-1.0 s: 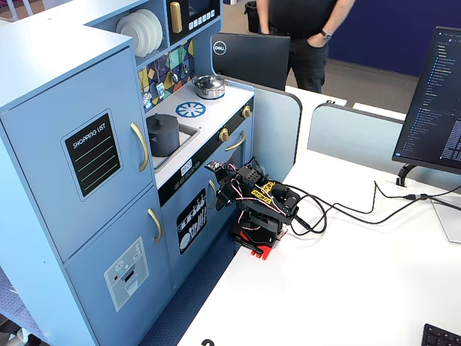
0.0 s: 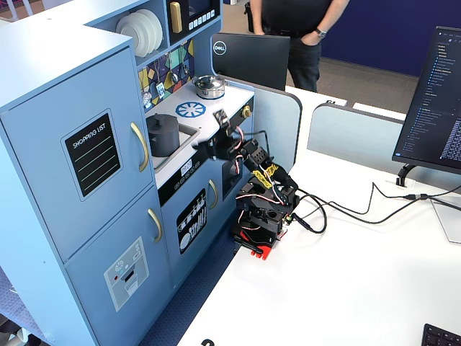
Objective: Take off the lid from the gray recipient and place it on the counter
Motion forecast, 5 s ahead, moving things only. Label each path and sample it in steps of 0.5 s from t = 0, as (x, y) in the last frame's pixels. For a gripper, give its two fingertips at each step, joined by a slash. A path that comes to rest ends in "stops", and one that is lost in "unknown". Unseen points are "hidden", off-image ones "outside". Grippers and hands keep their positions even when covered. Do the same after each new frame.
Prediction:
gray pot lid: (161, 123) (161, 123) (161, 123) (161, 123) (159, 115) (195, 107) (204, 109) (206, 114) stops
black robot gripper: (194, 149)/(194, 146) (174, 136)/(175, 130) (155, 124)/(156, 115) (150, 126)/(151, 120) (150, 115)/(151, 109) (189, 106)/(193, 102) (195, 109)/(202, 104) (193, 115)/(203, 108) (192, 114)/(205, 110) (212, 182)/(215, 179) (200, 208)/(201, 203)

